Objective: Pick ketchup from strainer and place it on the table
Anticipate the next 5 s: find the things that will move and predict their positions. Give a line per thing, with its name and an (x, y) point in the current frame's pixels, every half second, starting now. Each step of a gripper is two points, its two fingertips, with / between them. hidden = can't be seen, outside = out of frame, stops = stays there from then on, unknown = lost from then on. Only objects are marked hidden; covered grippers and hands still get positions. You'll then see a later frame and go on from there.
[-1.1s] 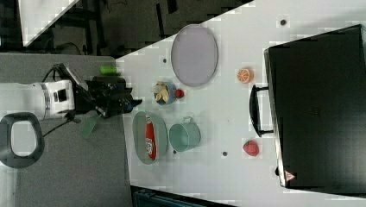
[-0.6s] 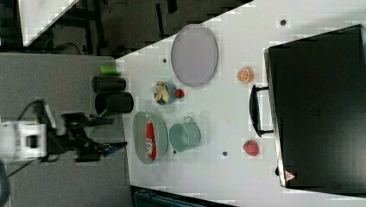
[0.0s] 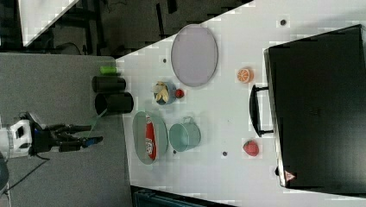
red ketchup bottle: (150, 139) (150, 139) (150, 139) (150, 139) (150, 139) (150, 137) (141, 134) (121, 132) (110, 128) (145, 118) (179, 108)
black robot gripper: (103, 139)/(92, 128) (111, 143)/(104, 139) (127, 147)/(121, 147) (148, 149)/(143, 149) (155, 150)/(150, 150) (155, 147)/(149, 147) (147, 144)/(141, 144) (127, 143)/(121, 142) (115, 141)/(108, 139) (147, 133)/(139, 128) (178, 126)/(170, 116)

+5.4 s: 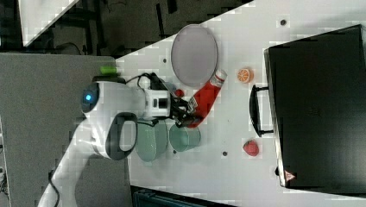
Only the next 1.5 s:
red ketchup bottle: (204, 101) (210, 105) (215, 110) (218, 112)
black robot gripper: (201, 120)/(192, 108) (206, 121)/(197, 111) (211, 123)/(202, 113) (213, 124)/(205, 115)

